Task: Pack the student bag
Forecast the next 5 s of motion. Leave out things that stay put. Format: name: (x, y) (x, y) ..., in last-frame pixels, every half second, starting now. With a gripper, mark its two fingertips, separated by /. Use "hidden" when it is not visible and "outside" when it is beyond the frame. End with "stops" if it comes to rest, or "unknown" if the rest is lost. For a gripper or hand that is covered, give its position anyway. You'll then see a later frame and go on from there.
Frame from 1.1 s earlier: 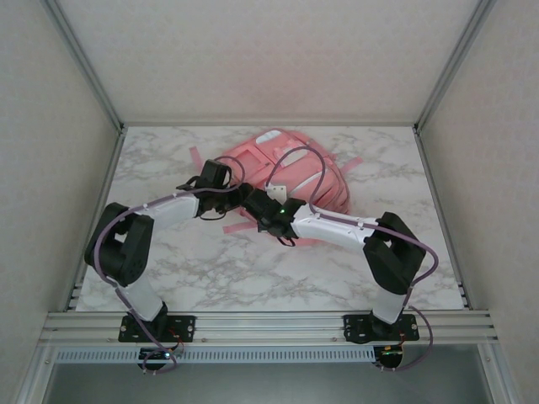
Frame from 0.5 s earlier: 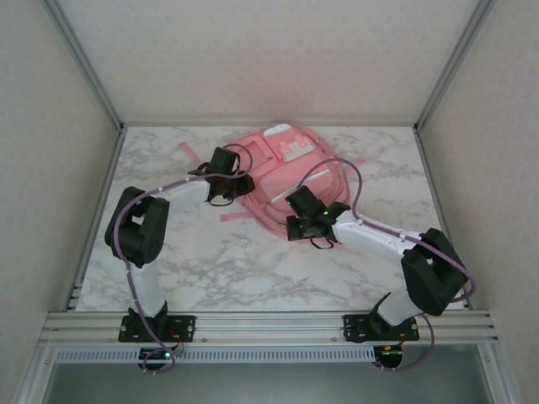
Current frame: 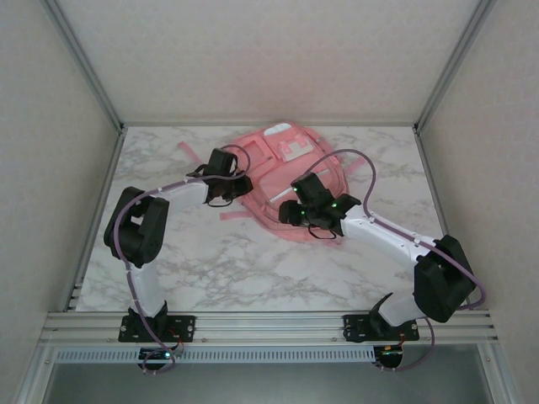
pink backpack: (289, 180) (294, 181) (295, 182) (293, 181) (287, 179) (285, 178) (284, 178) (283, 181) (279, 183) (273, 185) (260, 179)
left gripper: (251, 182)/(253, 187) (258, 192)/(259, 198) (260, 196)/(261, 201) (255, 191)/(257, 197) (248, 179)/(250, 185) (256, 181)/(258, 187) (270, 193)/(272, 199) (264, 197)/(265, 202) (255, 197)/(256, 203) (244, 195)/(246, 201) (235, 190)/(237, 196)
right gripper: (280, 218)/(280, 211) (265, 217)/(266, 210) (271, 220)/(272, 214) (277, 223)/(279, 216) (292, 219)/(291, 213) (289, 216)/(288, 209) (290, 218)/(288, 212) (297, 223)/(293, 218) (309, 217)/(304, 213) (323, 203)/(318, 199) (311, 193)/(305, 189)

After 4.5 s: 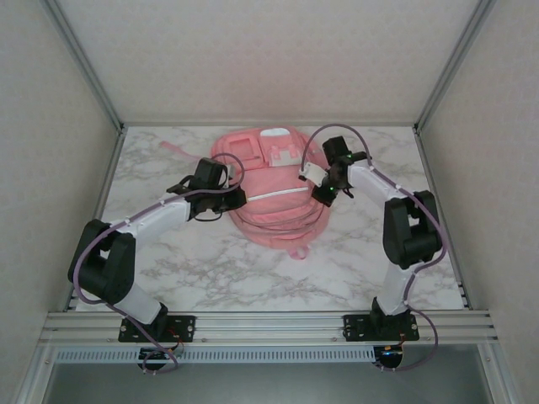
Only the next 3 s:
pink backpack: (273, 185) (260, 179) (248, 173) (235, 167) (231, 169) stops
left gripper: (244, 195)/(246, 201) (235, 190)/(237, 196) (226, 186)/(227, 192) (216, 181)/(218, 187) (213, 184)/(215, 191) (167, 198)/(170, 208) (120, 211)/(125, 226)
right gripper: (323, 203)/(318, 199) (311, 193)/(305, 189) (299, 183)/(293, 179) (286, 173)/(281, 168) (302, 156)/(296, 148) (322, 183)/(319, 171) (342, 210)/(342, 194)

